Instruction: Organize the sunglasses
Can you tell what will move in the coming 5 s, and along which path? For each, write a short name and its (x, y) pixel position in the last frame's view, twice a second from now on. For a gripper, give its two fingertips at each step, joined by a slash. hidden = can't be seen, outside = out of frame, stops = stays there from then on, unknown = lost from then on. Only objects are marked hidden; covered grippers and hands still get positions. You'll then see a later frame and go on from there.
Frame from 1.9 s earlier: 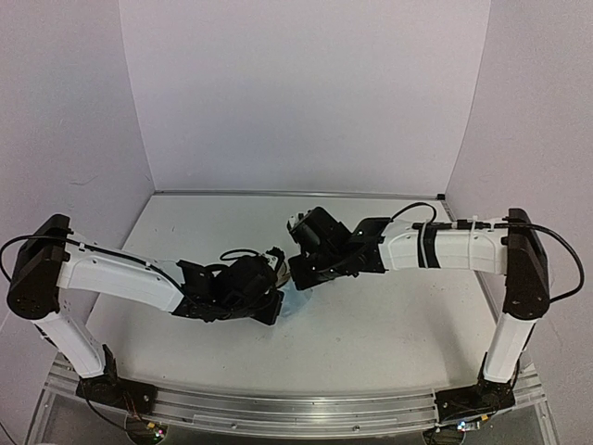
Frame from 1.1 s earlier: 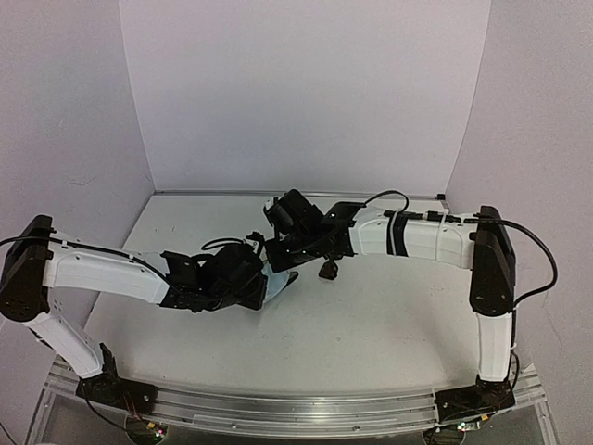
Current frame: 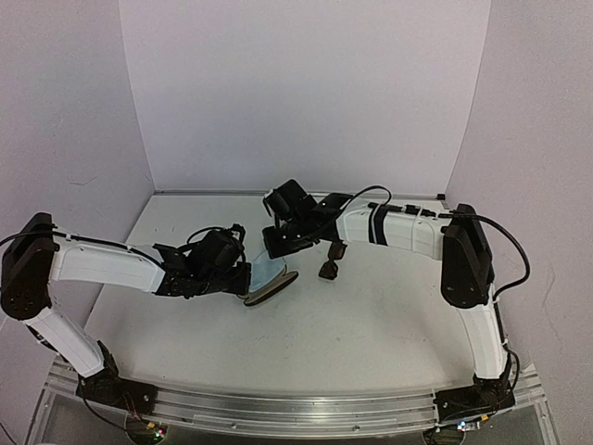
robot's right gripper: (274, 246)/(274, 246) (271, 248)/(271, 248) (273, 249)/(273, 249) (272, 251)/(272, 251) (272, 249)/(272, 249) (273, 254)/(273, 254) (275, 255)/(275, 255) (278, 255)/(278, 255) (278, 256)/(278, 256) (279, 257)/(281, 257) (274, 258)/(288, 255)

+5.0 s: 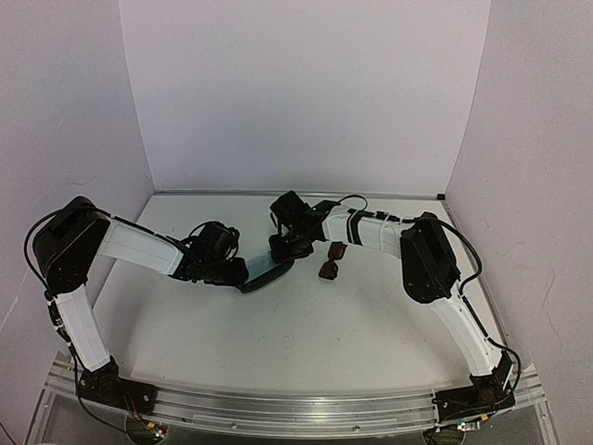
robot's left gripper: (235, 275)/(246, 275) (233, 273)/(245, 273) (226, 273)/(239, 273) (223, 274)/(236, 274) (219, 271)/(233, 270) (207, 269)/(223, 268) (205, 265)/(227, 265) (208, 251)/(232, 250) (220, 254)/(237, 257) (225, 267)/(239, 272) (228, 266)/(241, 270)
robot's right gripper: (274, 258)/(288, 255) (276, 261)/(290, 258) (277, 252)/(292, 249) (279, 254)/(294, 251) (280, 252)/(295, 249) (288, 251)/(303, 248) (317, 242)/(331, 241) (322, 240)/(336, 241) (327, 249)/(341, 249) stops

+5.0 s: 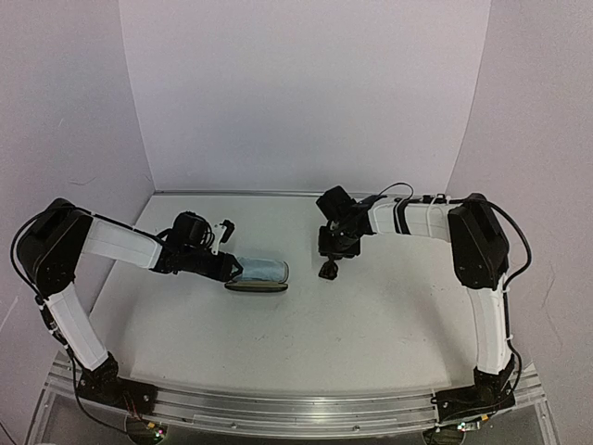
light blue cleaning cloth: (259, 270) (259, 270) (259, 270) (254, 269) (241, 273) (237, 276) stops
dark brown sunglasses: (333, 261) (333, 261) (332, 261) (331, 260) (330, 260) (328, 260) (329, 260) (326, 249) (303, 246) (274, 238) (255, 245)
robot's left gripper: (228, 266)/(241, 270) (231, 271)/(241, 274) (237, 275)/(245, 276) (240, 287)/(249, 288) (246, 292)/(256, 293) (247, 274)/(261, 275) (242, 257)/(257, 257) (216, 248)/(233, 248) (206, 267)/(221, 266) (209, 267)/(224, 266) (204, 273)/(217, 271)
robot's right gripper: (325, 250)/(338, 251) (327, 253)/(340, 255) (326, 254)/(336, 255) (328, 255)/(335, 256) (329, 255)/(331, 256) (327, 255)/(328, 256) (326, 255)/(327, 256) (326, 244)/(327, 244) (298, 245)/(299, 245) (269, 230)/(269, 231) (248, 244)/(248, 244)

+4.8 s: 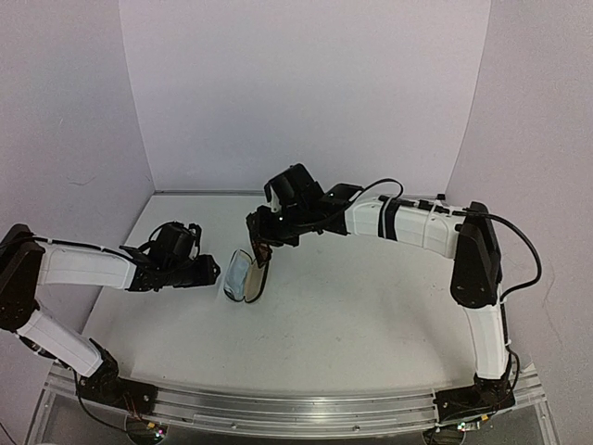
dark brown sunglasses: (258, 242) (248, 250) (241, 257) (242, 261) (243, 268) (243, 272) (241, 273) stops
robot's left gripper: (204, 272)/(218, 270) (203, 272)/(216, 270) (203, 275)/(217, 272) (204, 279)/(218, 276) (207, 278)/(220, 276) (207, 279)/(220, 277) (210, 279)/(223, 276) (211, 282)/(223, 280) stops
robot's right gripper: (253, 237)/(253, 237) (244, 256)/(244, 256) (237, 251)/(237, 251) (240, 262)/(240, 262) (238, 263)/(239, 263) (240, 266)/(240, 266) (238, 267)/(238, 268) (235, 270)/(235, 271) (233, 270)/(233, 270) (231, 270)/(236, 273) (227, 269)/(239, 275)

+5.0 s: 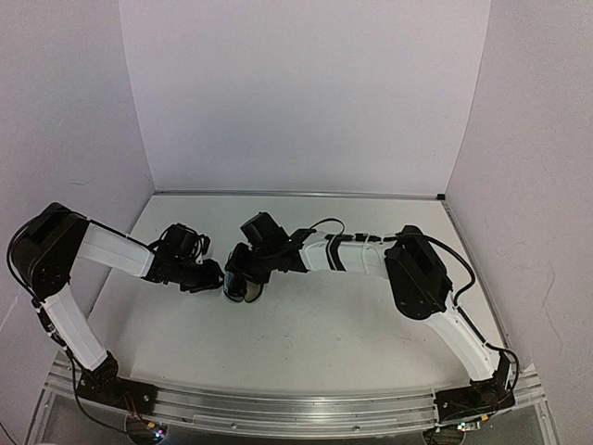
robot's right gripper: (227, 269)/(239, 275) (230, 271)/(244, 277) (231, 271)/(246, 277) (230, 269)/(246, 275) (230, 262)/(247, 268) (233, 251)/(257, 256) (242, 260)/(269, 265) (248, 267)/(269, 272) (258, 264)/(272, 268) (271, 256)/(280, 260) (269, 251)/(274, 253)

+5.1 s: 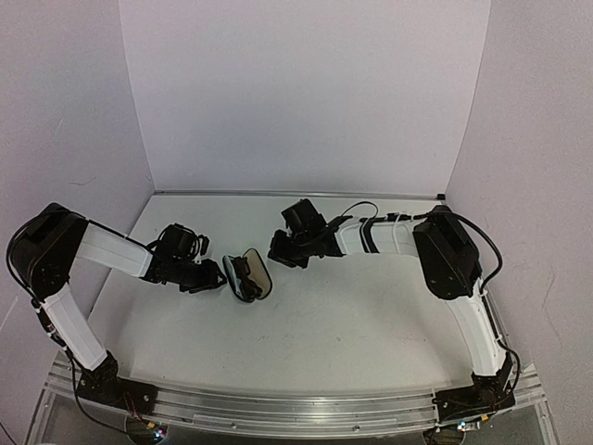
light blue cleaning cloth: (233, 277) (233, 277) (235, 276) (237, 273) (242, 272) (245, 273) (251, 273) hidden hidden hidden hidden
robot's left gripper: (213, 283)/(225, 280) (214, 283)/(227, 280) (215, 282)/(228, 279) (219, 283)/(232, 280) (222, 284)/(235, 281) (225, 285)/(238, 282) (232, 286)/(244, 284) (234, 296)/(247, 293) (229, 308)/(242, 307) (214, 296)/(228, 295) (183, 257)/(209, 255)
robot's right gripper: (271, 255)/(275, 257) (266, 266)/(269, 267) (264, 267)/(268, 268) (262, 258)/(266, 259) (253, 263)/(255, 264) (248, 264)/(251, 265) (246, 263)/(248, 263) (241, 272)/(243, 272) (236, 278)/(241, 278) (239, 277)/(254, 276) (268, 241)/(294, 239)

